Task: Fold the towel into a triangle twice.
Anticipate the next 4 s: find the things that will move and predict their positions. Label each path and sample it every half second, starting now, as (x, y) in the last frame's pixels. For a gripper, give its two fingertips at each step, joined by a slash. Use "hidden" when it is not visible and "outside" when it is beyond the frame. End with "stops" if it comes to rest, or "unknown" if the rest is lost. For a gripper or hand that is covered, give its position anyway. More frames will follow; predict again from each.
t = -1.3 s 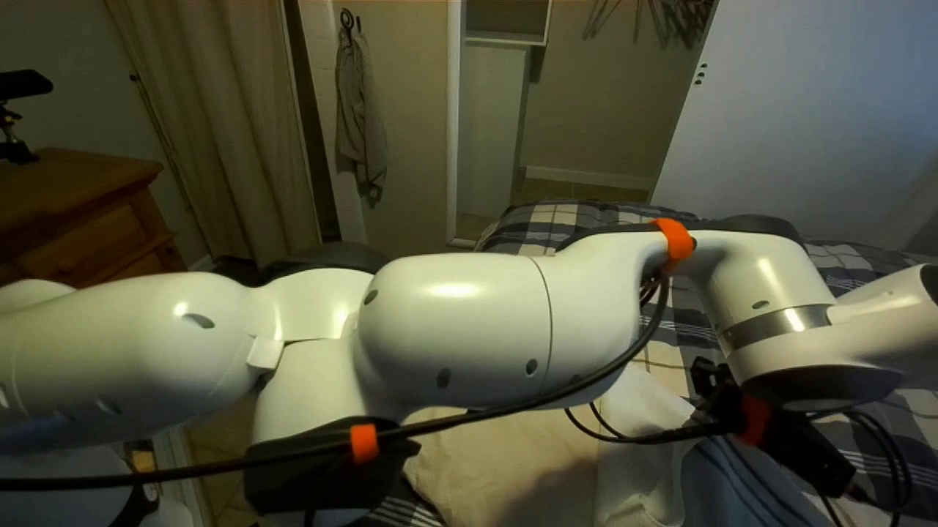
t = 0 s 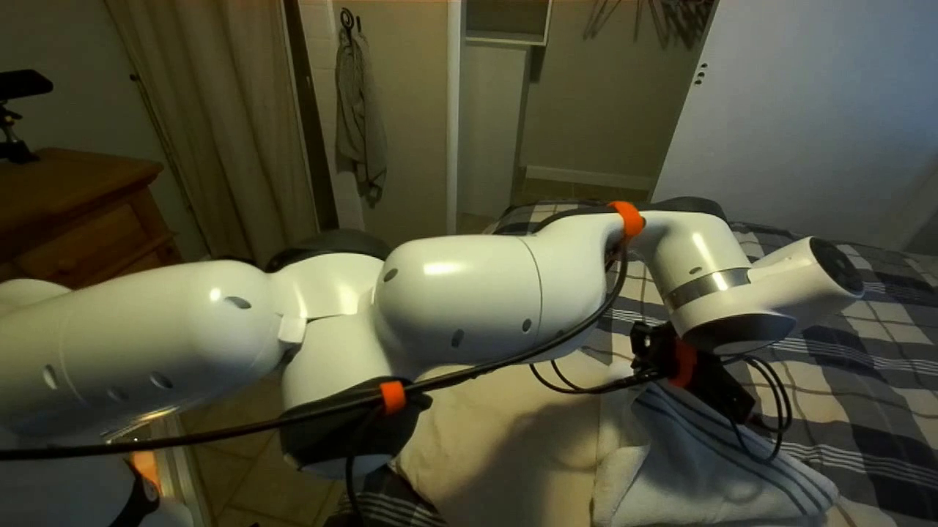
gripper: (639, 373)/(636, 371) (627, 364)/(625, 362) (631, 363)/(617, 353) (642, 360)/(608, 337) (677, 377)/(631, 348) (756, 403)/(691, 376) (774, 424)/(705, 394) (751, 407)/(684, 374) (727, 385)/(662, 351)

